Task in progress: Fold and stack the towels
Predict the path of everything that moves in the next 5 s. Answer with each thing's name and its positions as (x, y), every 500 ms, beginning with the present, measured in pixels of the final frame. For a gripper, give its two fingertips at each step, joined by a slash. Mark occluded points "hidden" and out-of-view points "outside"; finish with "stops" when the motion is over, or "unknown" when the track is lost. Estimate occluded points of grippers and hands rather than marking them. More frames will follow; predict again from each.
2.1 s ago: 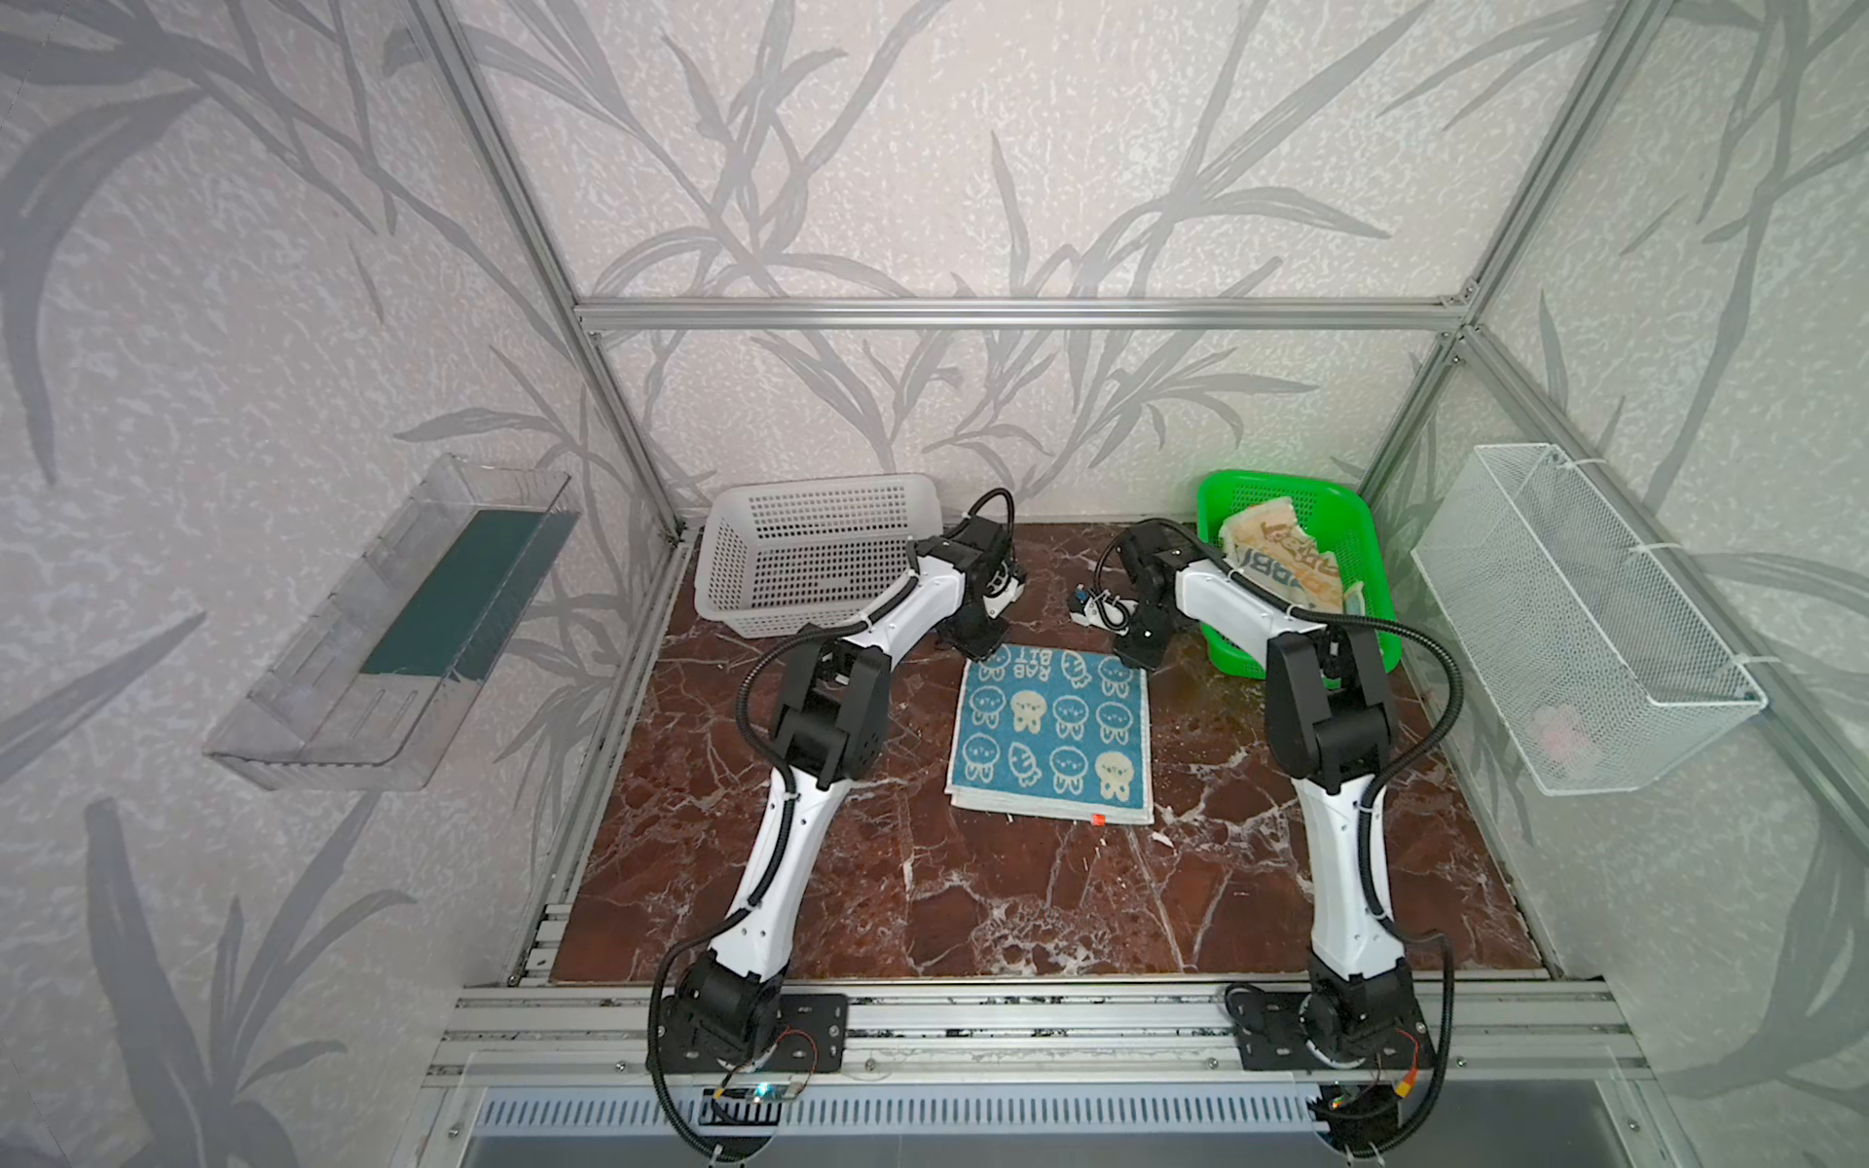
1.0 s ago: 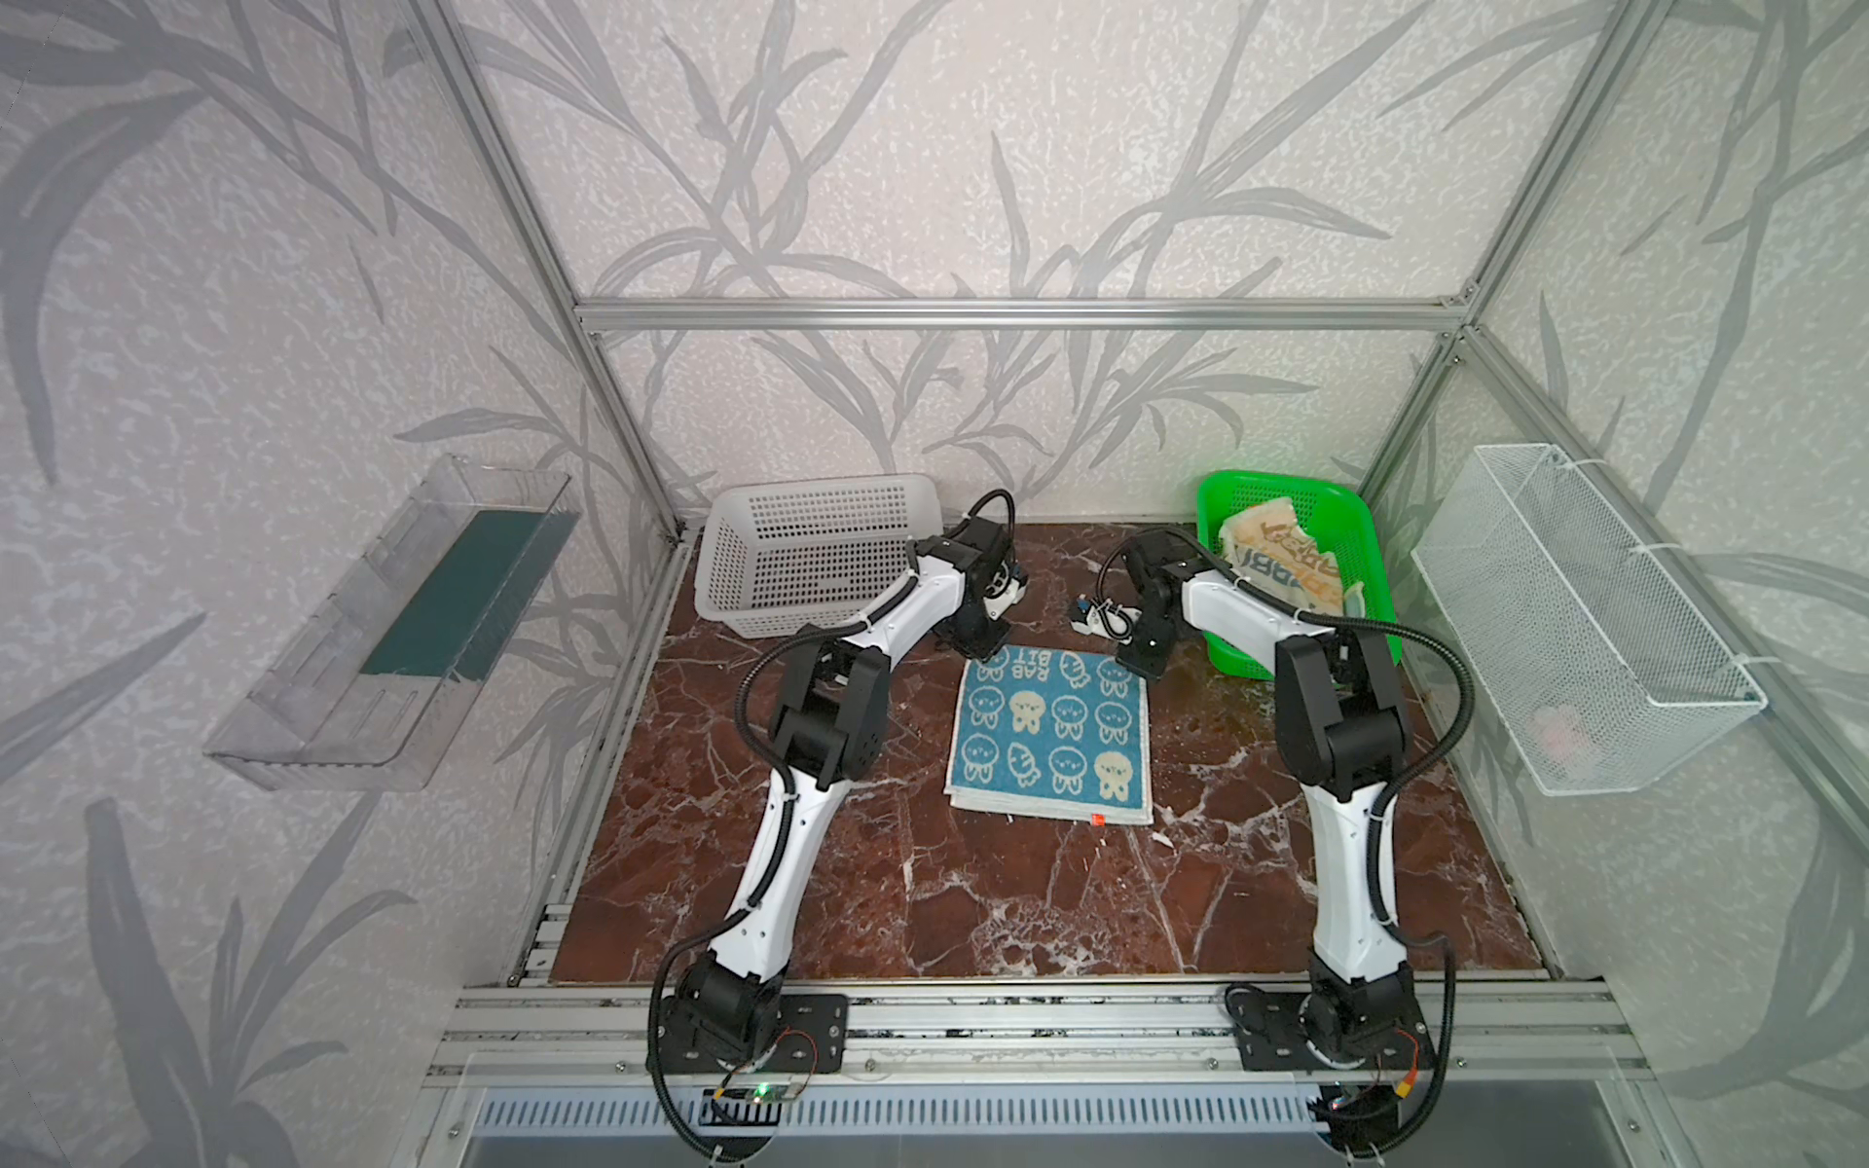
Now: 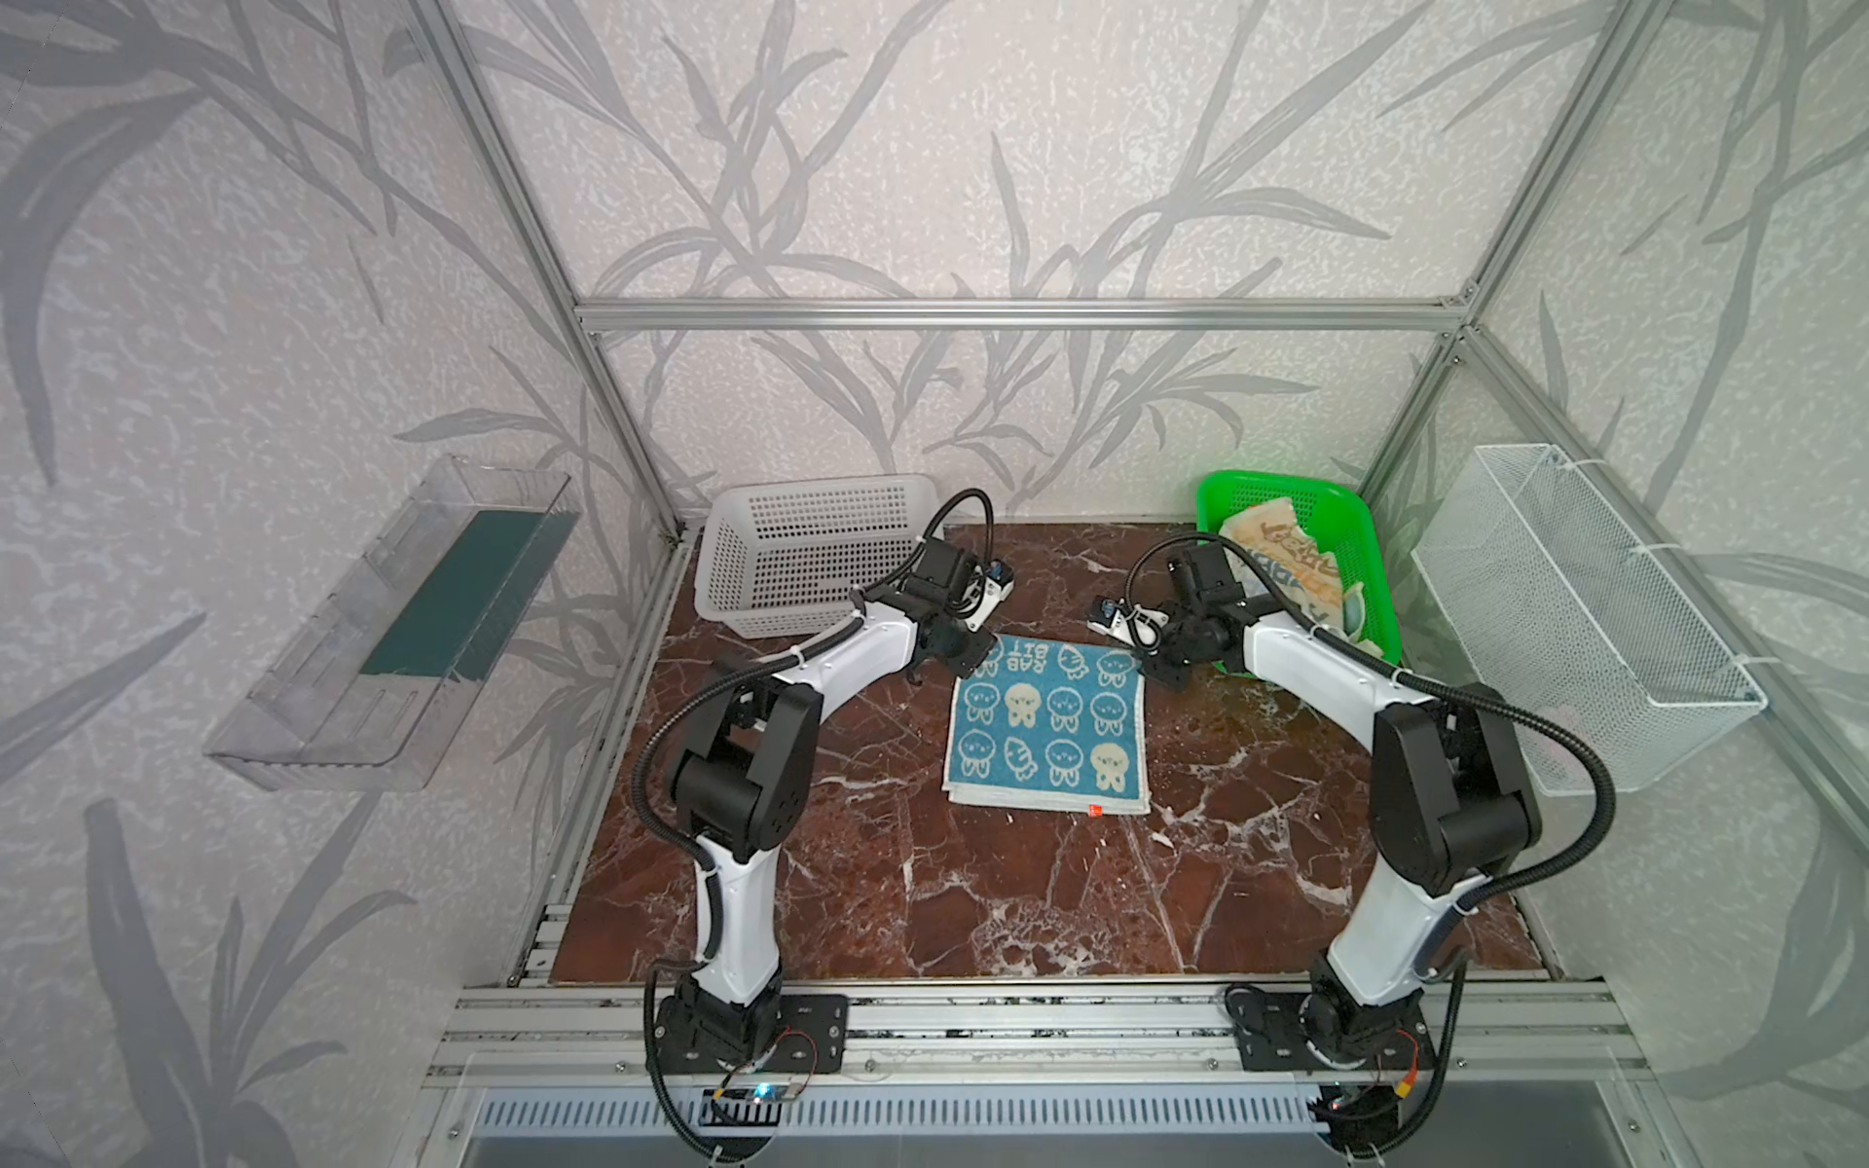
blue patterned towel: (1048, 724) (1046, 733) (1046, 748) (1046, 759) stops
robot's left gripper: (972, 642)/(973, 643) (972, 658)/(972, 659) (972, 686)/(973, 687) (970, 717)/(971, 718) (964, 729)/(965, 730) (964, 744)/(965, 745) (956, 761)/(968, 771) (927, 736)/(986, 775) (906, 734)/(973, 745) (916, 778)/(975, 781) (938, 777)/(989, 777)
robot's right gripper: (1137, 655)/(1137, 654) (1140, 687)/(1140, 685) (1139, 720)/(1140, 718) (1139, 756)/(1140, 755) (1138, 784)/(1138, 783) (1136, 802)/(1137, 801) (1136, 822)/(1139, 807) (1126, 795)/(1135, 759) (1105, 736)/(1128, 706) (1092, 742)/(1119, 729) (1083, 776)/(1107, 767)

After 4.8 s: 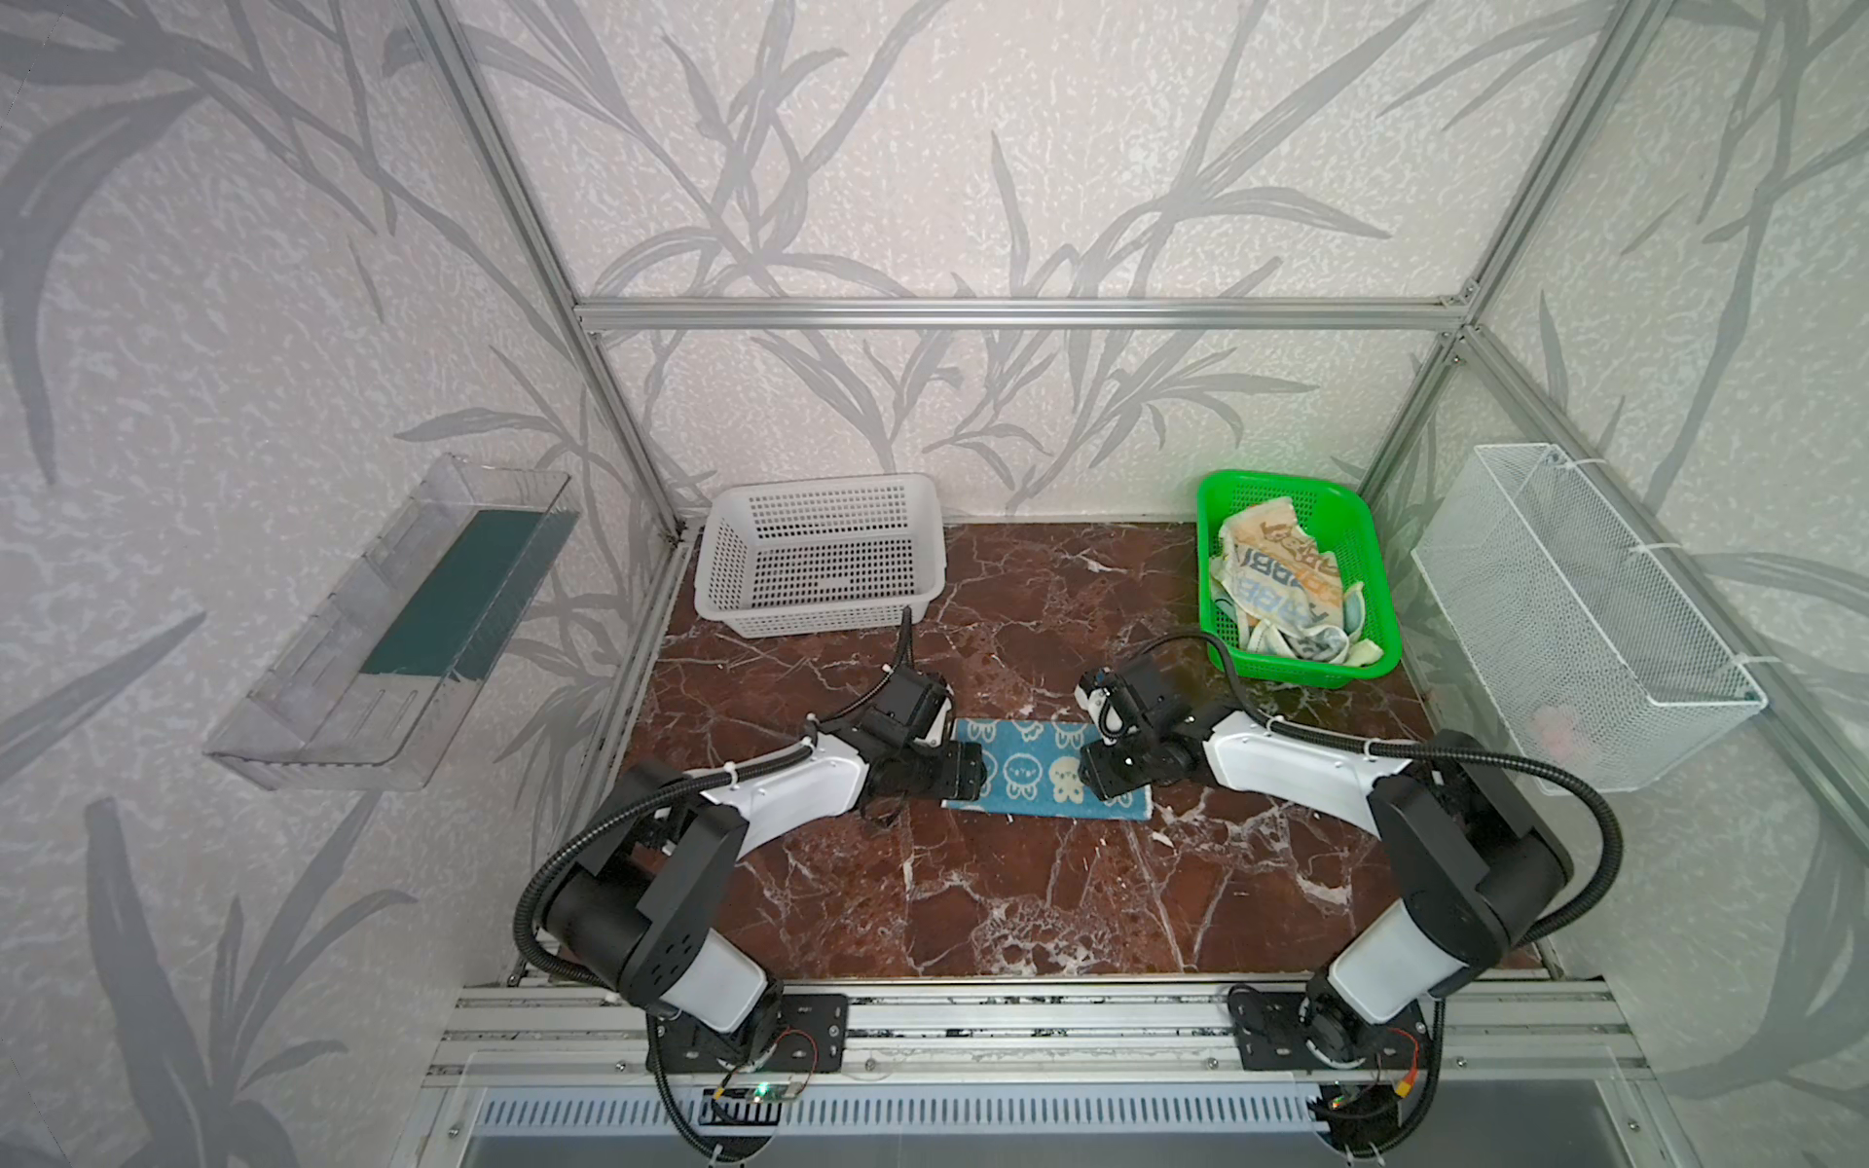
blue patterned towel: (1046, 768) (1046, 768) (1050, 757) (1053, 747) (1053, 672) (1002, 603) (949, 559) (903, 531) (874, 545) (838, 572) (830, 574)
robot's left gripper: (930, 775)/(985, 777) (958, 768)/(996, 766) (978, 768)/(997, 766) (991, 749)/(995, 749) (1010, 637)/(1013, 637) (971, 563)/(973, 564) (925, 534)/(928, 534) (864, 505)/(867, 505) (829, 536)/(832, 536) (815, 563)/(818, 563) (769, 557)/(807, 563)
robot's right gripper: (1082, 775)/(1106, 765) (1081, 775)/(1106, 768) (1076, 770)/(1100, 763) (1075, 761)/(1115, 747) (1108, 723)/(1161, 708) (1111, 746)/(1161, 725) (1104, 767)/(1151, 745) (1094, 786)/(1139, 762) (1063, 792)/(1105, 763) (1047, 790)/(1088, 757) (1043, 798)/(1084, 763)

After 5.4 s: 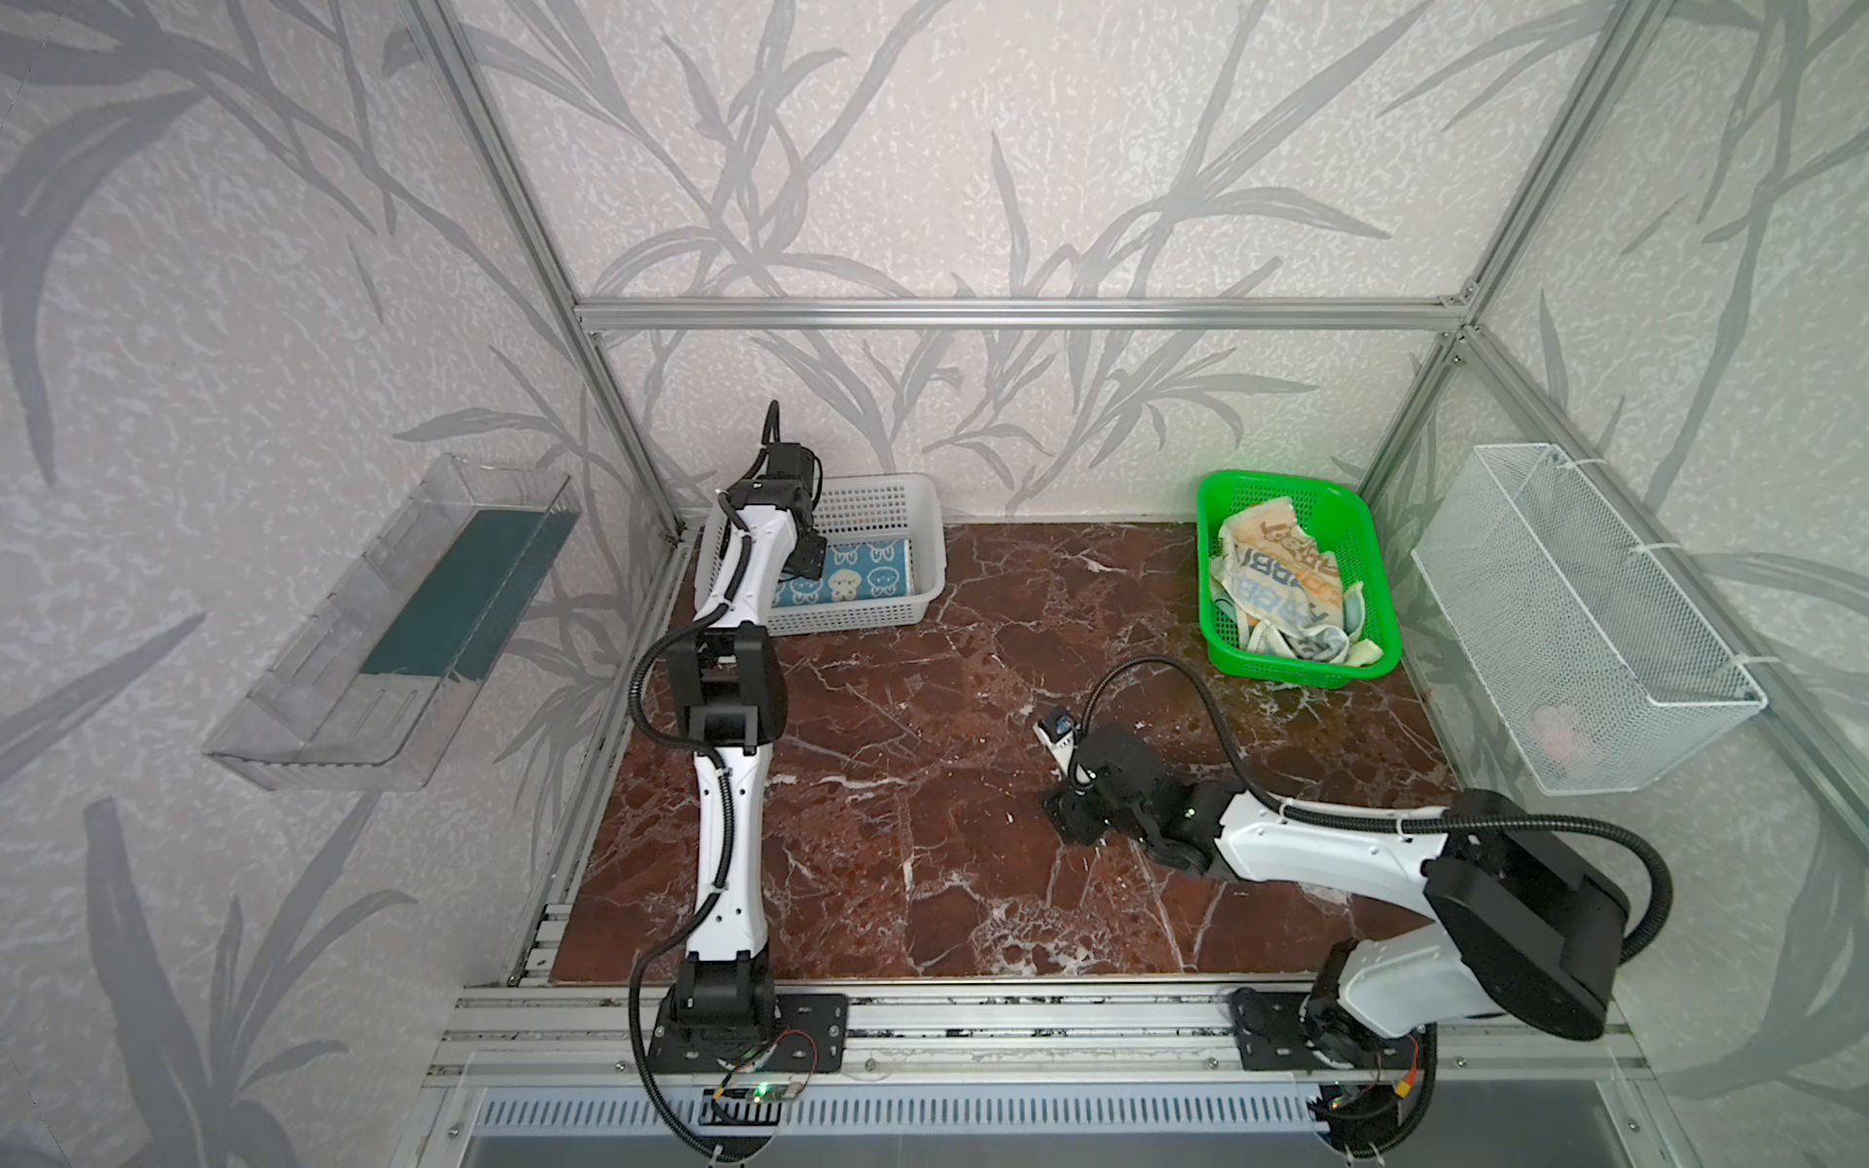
orange and blue lettered towel: (1282, 578) (1282, 578) (1282, 578) (1282, 578) (1280, 578) (1278, 578) (1276, 578) (1276, 575) (1259, 590) (1221, 607) (1170, 629)
robot's left gripper: (739, 550)/(801, 565) (784, 487)/(856, 502) (865, 619)/(934, 632) (910, 670)/(974, 687) (930, 679)/(991, 698) (934, 684)/(993, 703) (934, 687)/(994, 707) (934, 689)/(992, 710) (930, 679)/(989, 700) (930, 683)/(989, 704) (1000, 676)/(1054, 707)
robot's right gripper: (1039, 794)/(1081, 758) (1030, 724)/(1092, 684) (1100, 647)/(1172, 628) (1208, 617)/(1283, 614) (1280, 611)/(1350, 618) (1297, 628)/(1363, 633) (1320, 628)/(1334, 629) (1326, 591)/(1328, 591) (1249, 499)/(1251, 498) (1190, 500)/(1191, 499) (1136, 533)/(1137, 532)

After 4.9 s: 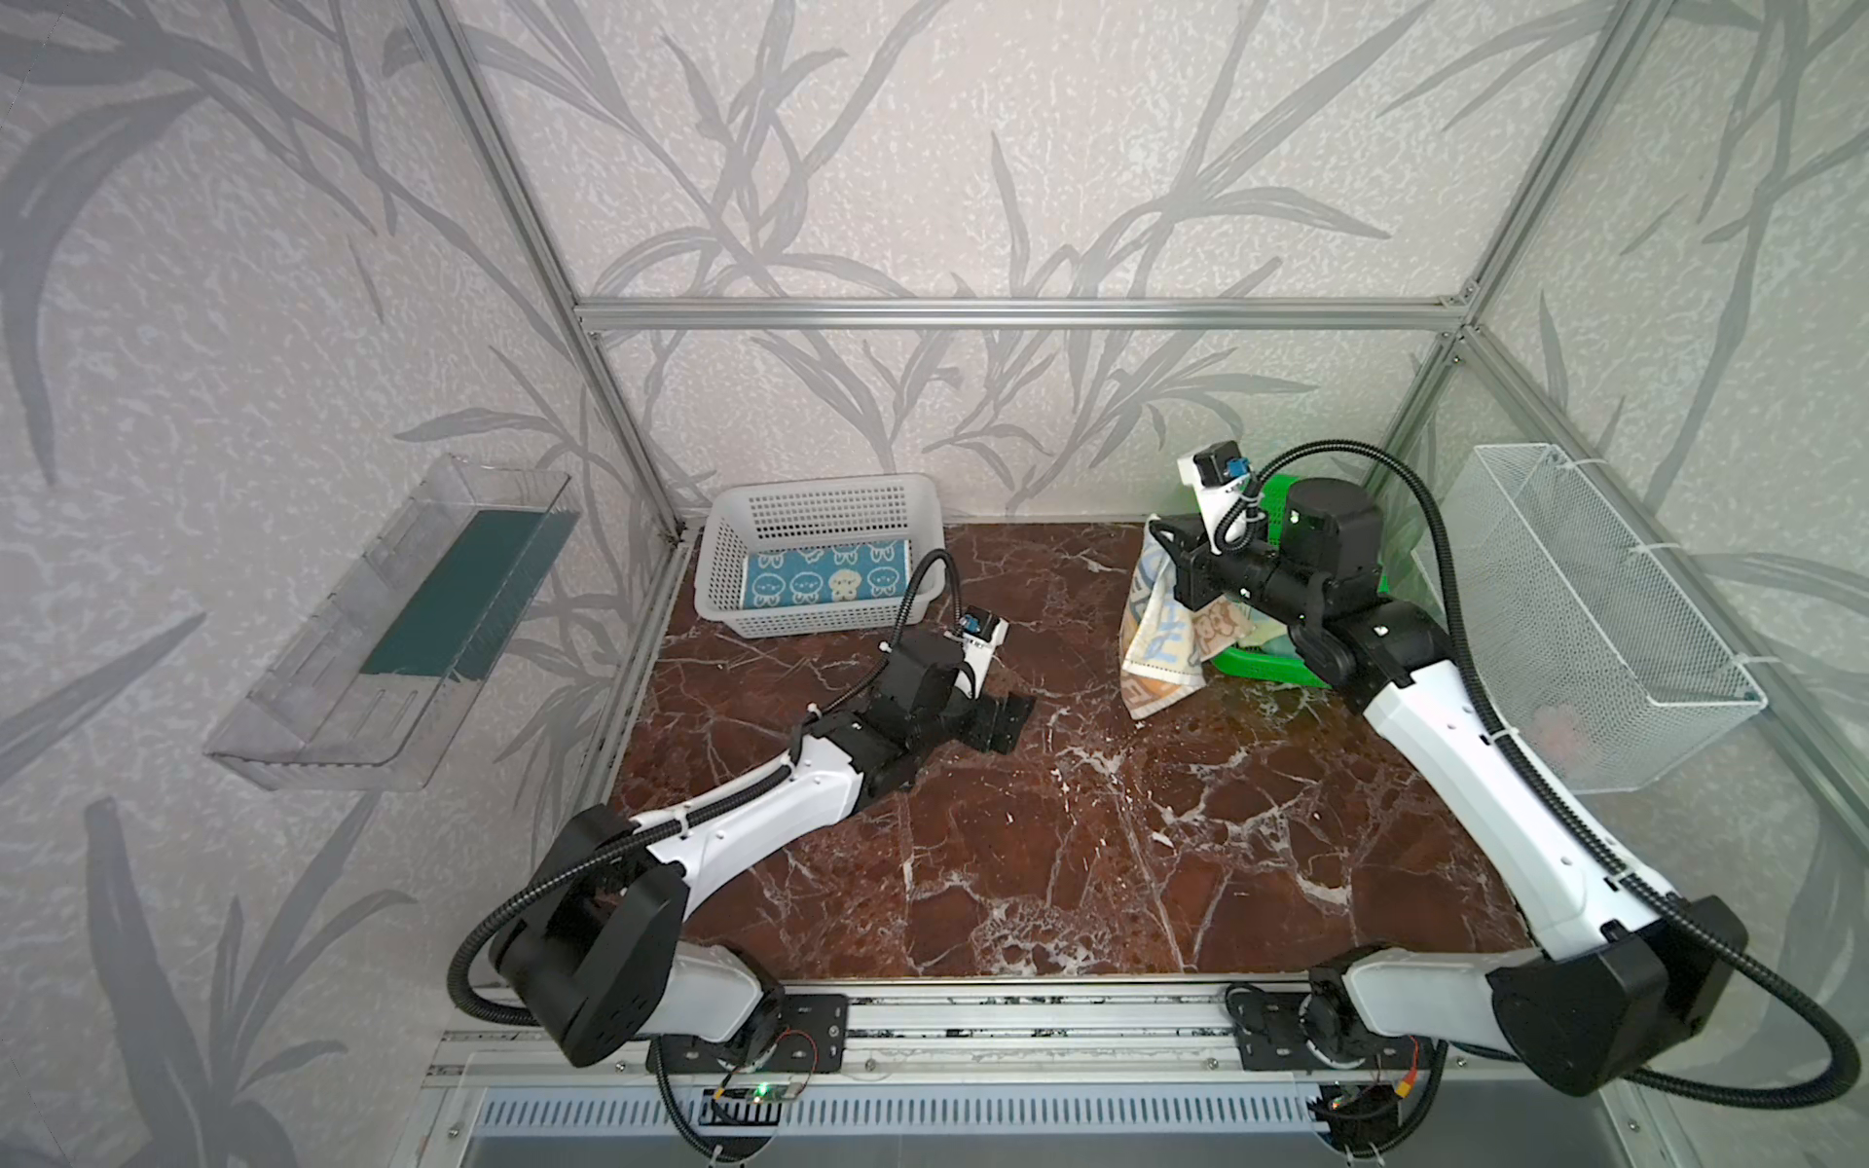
orange and blue lettered towel: (1186, 622) (1106, 653) (1051, 669) (1045, 677) (1029, 697) (1022, 701) (1015, 706) stops
robot's left gripper: (979, 676)/(1035, 703) (1000, 670)/(1058, 708) (1010, 688)/(1065, 722) (1023, 683)/(1074, 713) (980, 703)/(1034, 732) (952, 715)/(1008, 746) (958, 711)/(1011, 753) (1012, 717)/(1055, 753) (1021, 699)/(1064, 732) (1021, 695)/(1038, 708) (1028, 697)/(1029, 697)
robot's right gripper: (1151, 524)/(1152, 524) (1082, 573)/(1083, 572) (1060, 587)/(1061, 587) (1053, 593)/(1054, 593) (982, 645)/(983, 644) (915, 658)/(939, 643) (984, 630)/(1032, 613) (1099, 671)/(1155, 666) (1148, 694)/(1205, 698) (1154, 694)/(1210, 700) (1114, 714)/(1161, 715)

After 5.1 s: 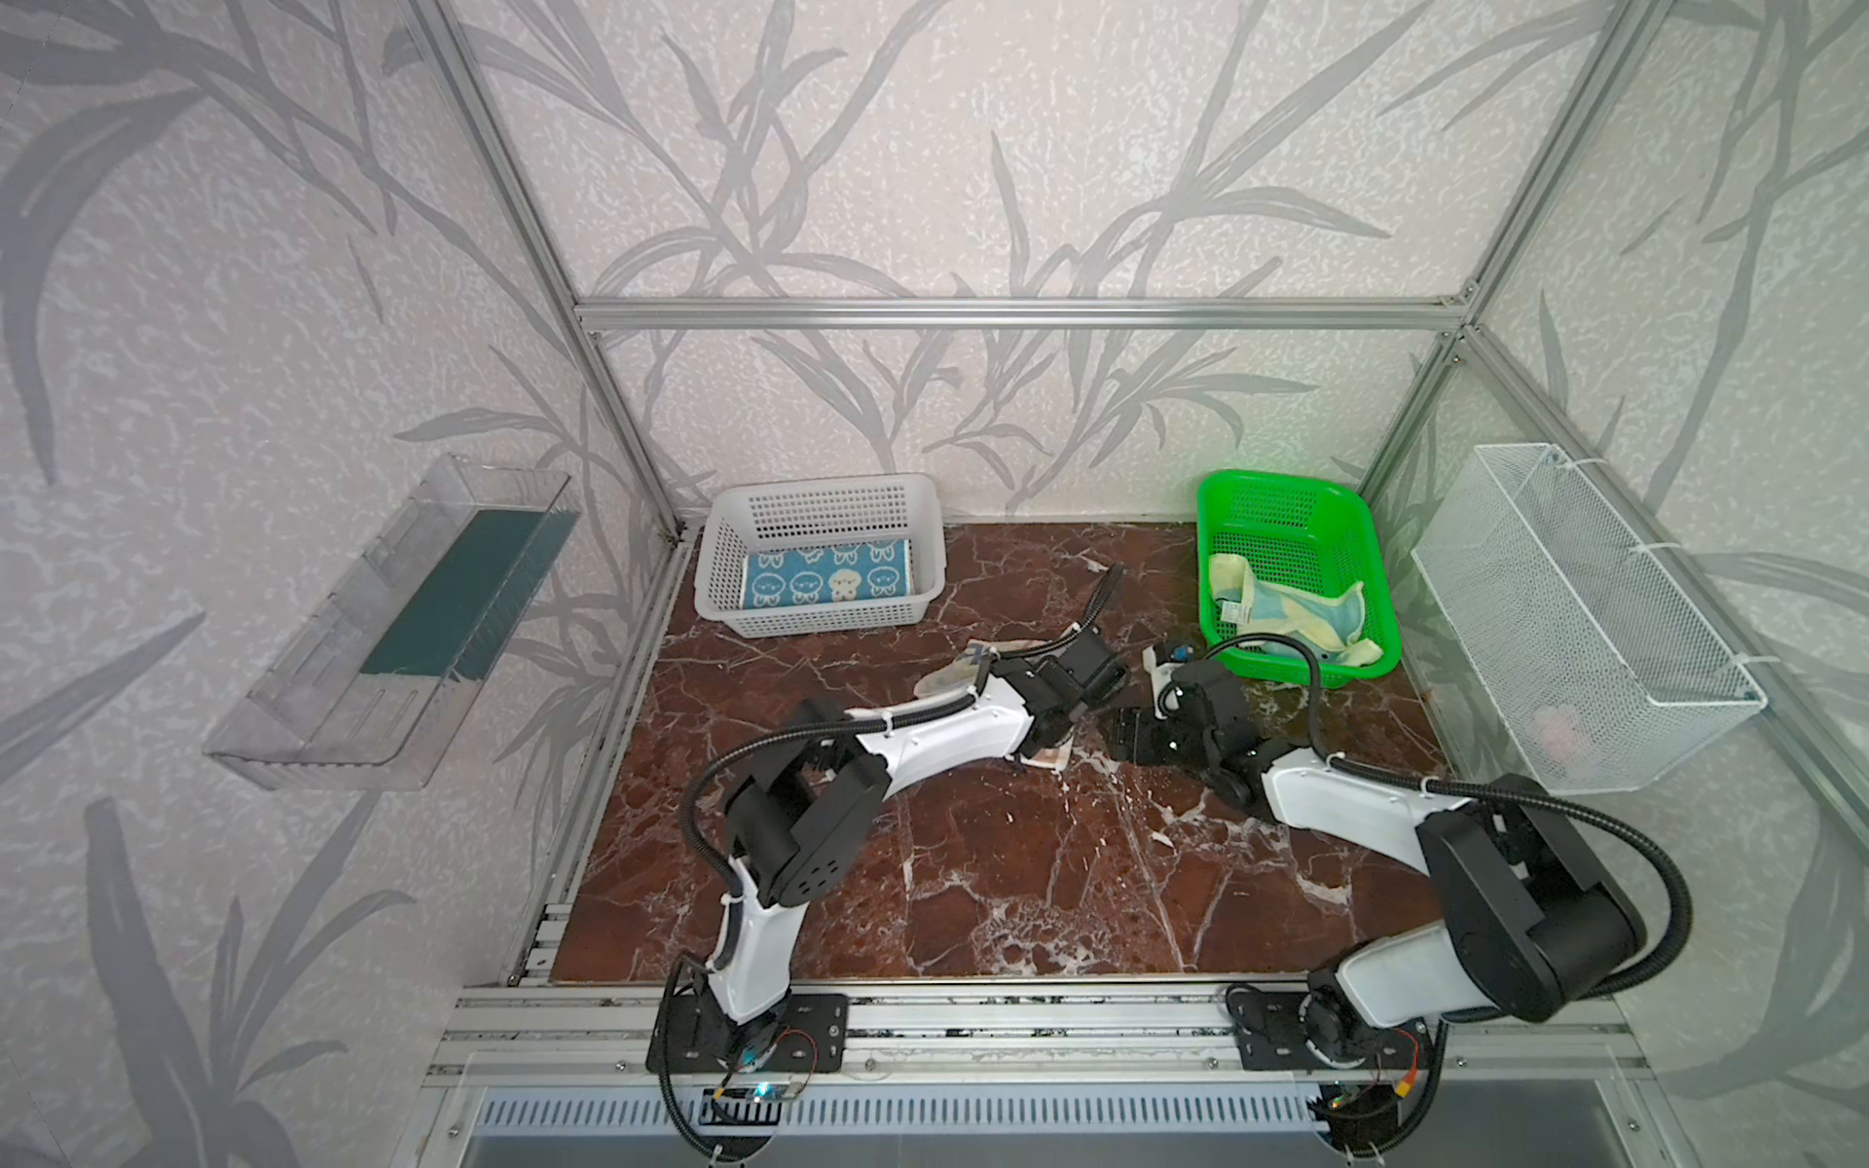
robot's left gripper: (1028, 688)/(1029, 689) (1015, 664)/(1016, 664) (1000, 679)/(1001, 679) (984, 683)/(985, 683) (977, 681)/(980, 683) (967, 691)/(990, 702) (958, 698)/(993, 714) (977, 706)/(1012, 718) (980, 729)/(999, 733) stops
robot's right gripper: (1099, 722)/(1146, 721) (1062, 734)/(1104, 731) (1051, 716)/(1088, 704) (1053, 728)/(1067, 722) (1062, 727)/(1063, 727) (1071, 719)/(1072, 718) stops

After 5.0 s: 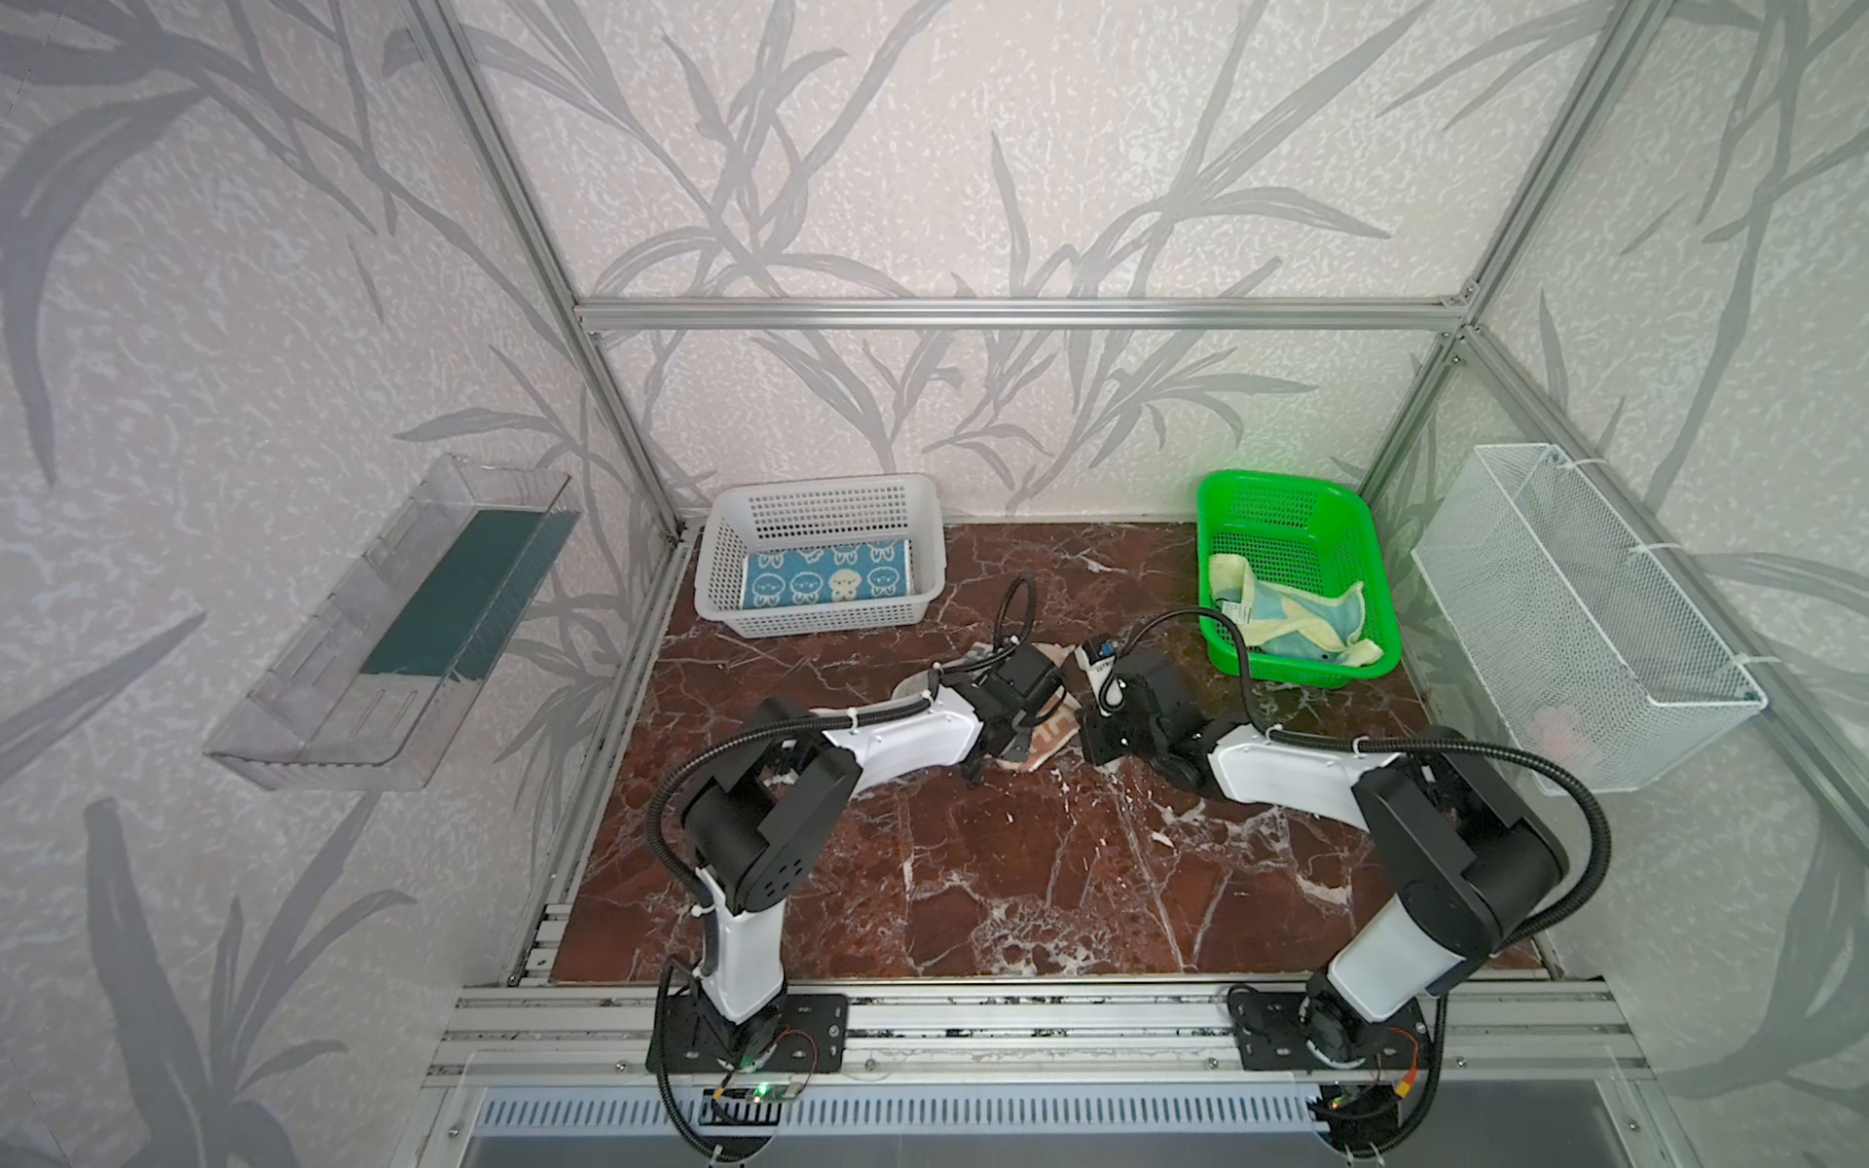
orange and blue lettered towel: (1002, 704) (1004, 705) (1007, 706) (1004, 706) (1002, 704) (1002, 704) (1005, 704) (1008, 704) (1032, 664) (1040, 622) (1046, 599)
robot's left gripper: (986, 728)/(997, 730) (985, 728)/(986, 729) (989, 714)/(993, 715) (992, 717)/(1015, 724) (985, 725)/(1003, 731) (986, 727)/(995, 730) (988, 721)/(996, 725) (994, 709)/(995, 710) (963, 627)/(964, 628) (950, 535)/(951, 535) (933, 528)/(935, 529)
robot's right gripper: (1078, 715)/(1079, 715) (1080, 716)/(1081, 715) (1083, 717)/(1084, 717) (1080, 713)/(1081, 712) (1081, 705)/(1083, 704) (1087, 710)/(1088, 709) (1087, 710)/(1088, 709) (1091, 711)/(1093, 710) (1109, 631)/(1111, 630) (1158, 512)/(1159, 512) (1188, 530)/(1190, 529)

